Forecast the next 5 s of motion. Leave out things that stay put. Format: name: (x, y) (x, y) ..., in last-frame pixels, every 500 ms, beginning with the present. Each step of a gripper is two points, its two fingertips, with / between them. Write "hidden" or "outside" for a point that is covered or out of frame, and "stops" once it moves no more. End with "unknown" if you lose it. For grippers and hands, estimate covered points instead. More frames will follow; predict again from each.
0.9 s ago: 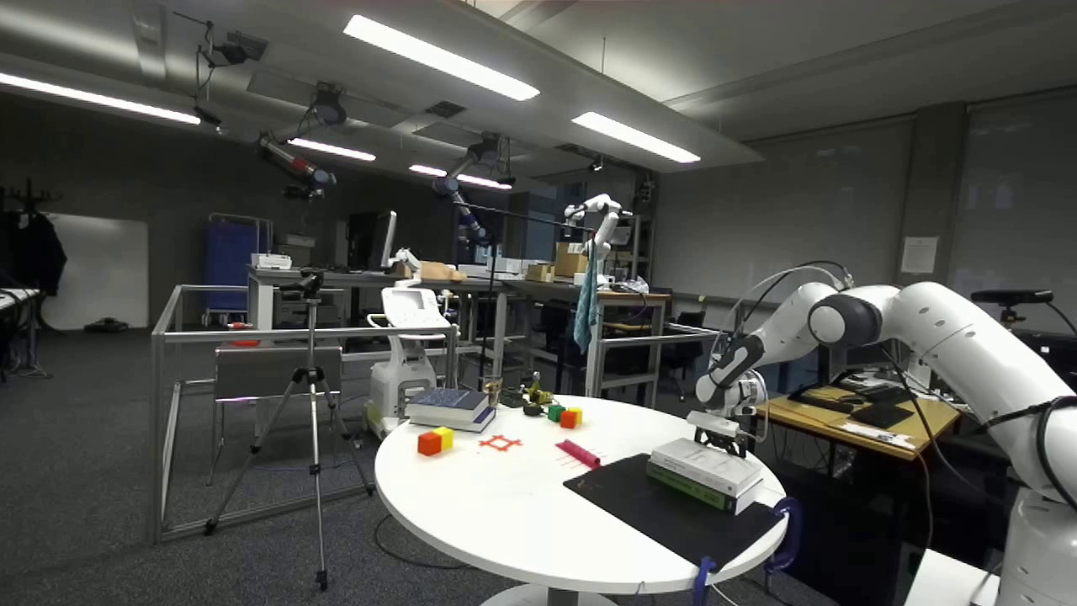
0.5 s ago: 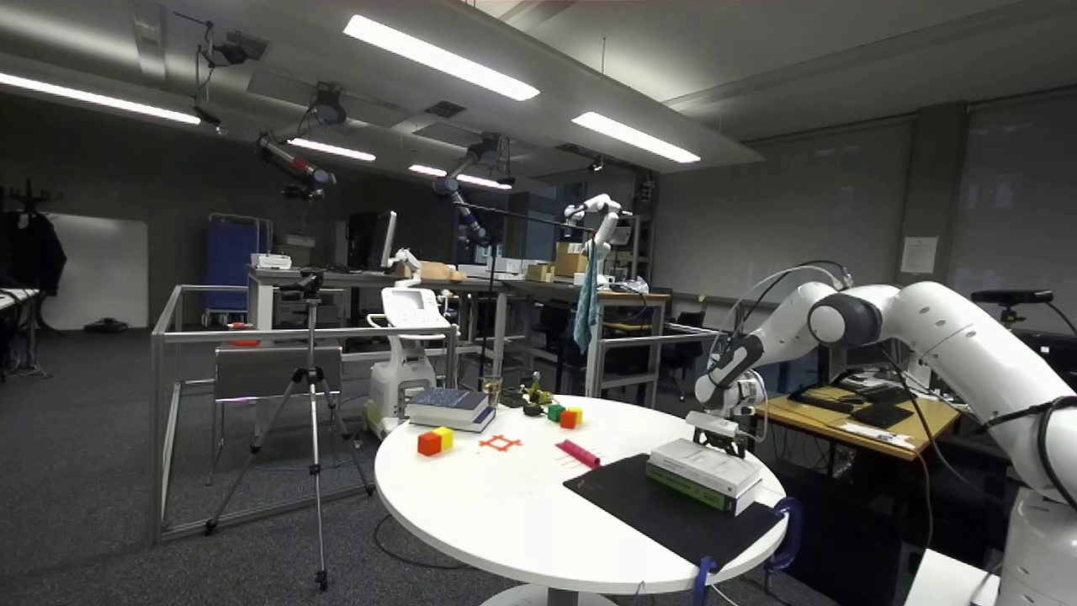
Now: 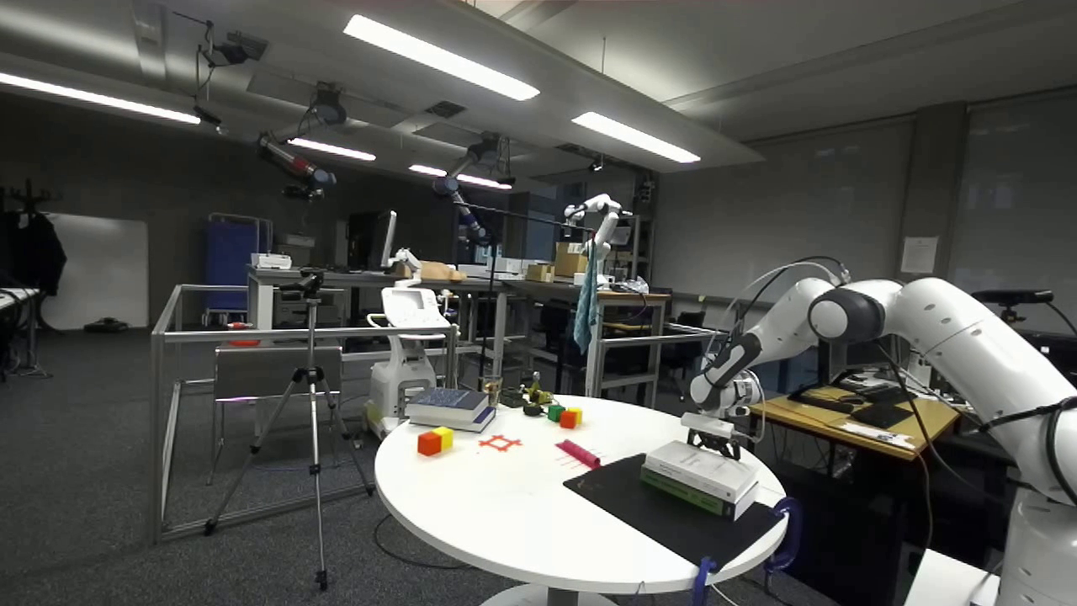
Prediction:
gripper: (728, 473)/(698, 463) (725, 476)/(694, 467) (732, 479)/(702, 473) (735, 481)/(705, 476) (733, 481)/(703, 477) (728, 482)/(697, 478) (726, 486)/(695, 483) (729, 488)/(697, 486) (710, 451)/(680, 443) (697, 413)/(668, 401) (690, 411)/(658, 400)

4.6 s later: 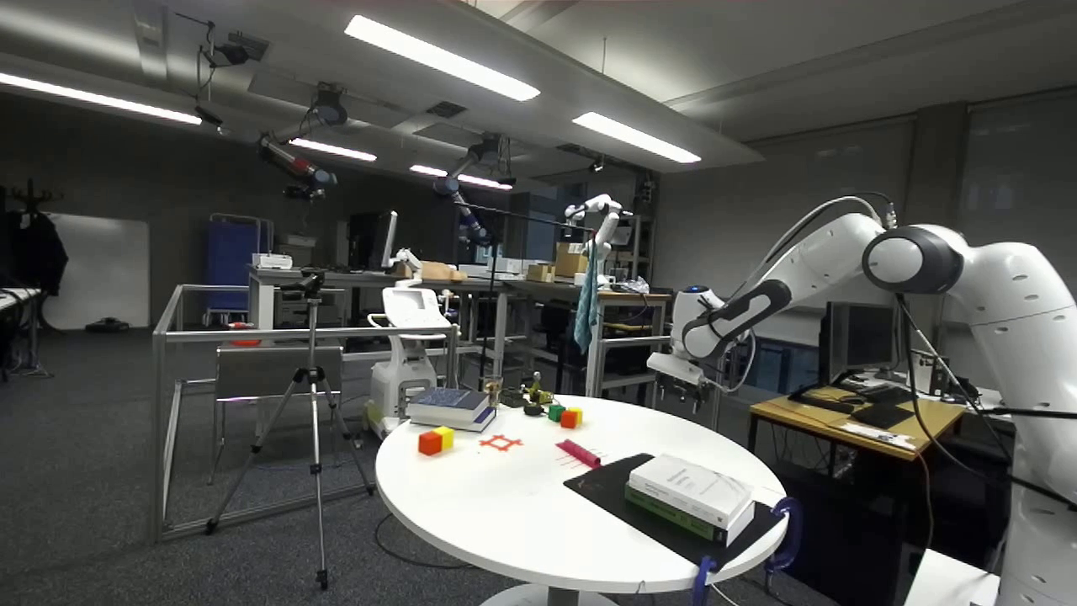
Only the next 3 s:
gripper: (694, 411)/(665, 399) (691, 412)/(657, 402) (707, 404)/(671, 402) (727, 377)/(694, 381) (734, 358)/(703, 362) (740, 348)/(709, 352) (741, 348)/(710, 353)

